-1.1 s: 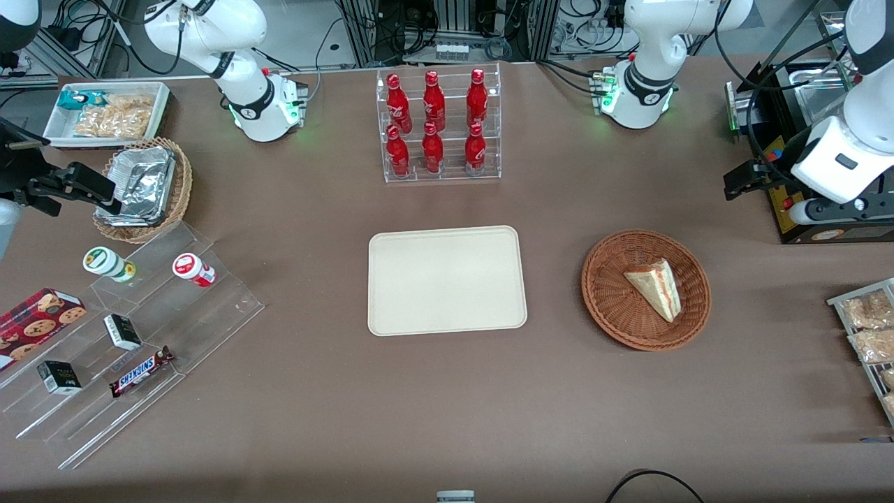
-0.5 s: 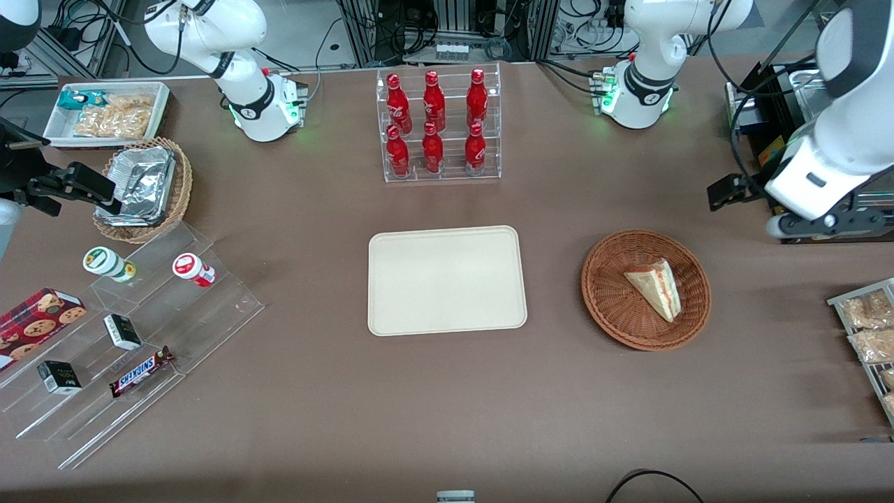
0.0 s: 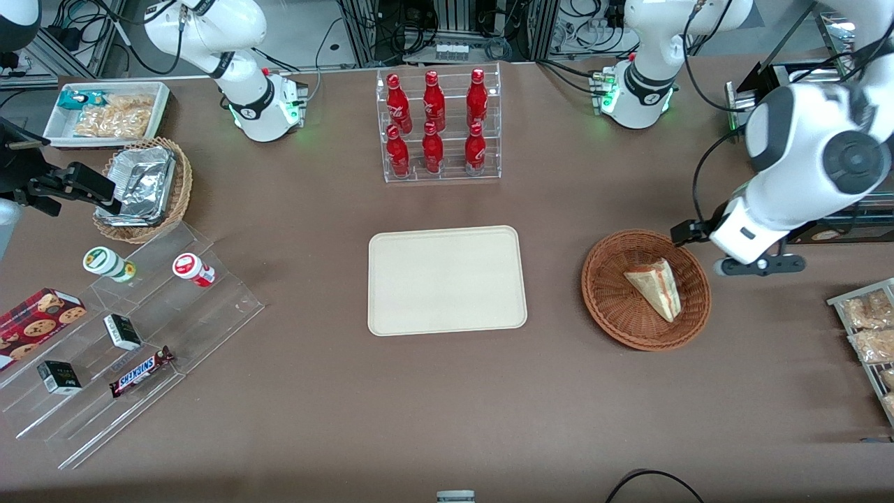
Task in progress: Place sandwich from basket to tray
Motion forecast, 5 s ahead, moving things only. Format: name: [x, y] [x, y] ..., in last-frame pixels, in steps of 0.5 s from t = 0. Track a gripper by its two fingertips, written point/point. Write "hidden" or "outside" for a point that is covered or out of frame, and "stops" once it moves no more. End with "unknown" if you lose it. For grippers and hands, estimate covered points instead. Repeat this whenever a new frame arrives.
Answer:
triangular sandwich: [657, 288] [657, 288] [657, 288] [657, 288] [656, 288] [656, 288] [635, 286] [583, 280] [513, 278] [469, 277] [448, 277]
gripper: [678, 243]/[724, 240] [659, 254]/[700, 251] [658, 271]/[691, 253] [652, 284]/[676, 258] [642, 288]/[666, 262] [648, 282]/[660, 272] [645, 264]/[651, 261] [588, 256]/[595, 255] [513, 257]/[520, 256] [463, 257]/[469, 256] [441, 259]/[447, 257]

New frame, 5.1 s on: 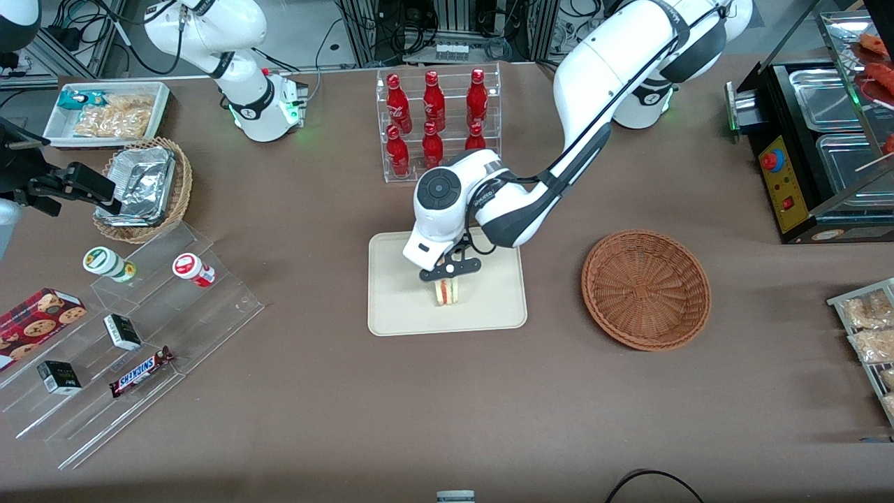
gripper: [440, 259]/[446, 258] [441, 264]/[447, 262] [440, 264]/[447, 263] [424, 270]/[456, 263] [461, 275]/[502, 264] [519, 283]/[560, 266] [573, 269]/[617, 253] [616, 238]/[663, 227] [663, 203]/[713, 198] [717, 187]/[772, 187] [738, 187]/[795, 188]

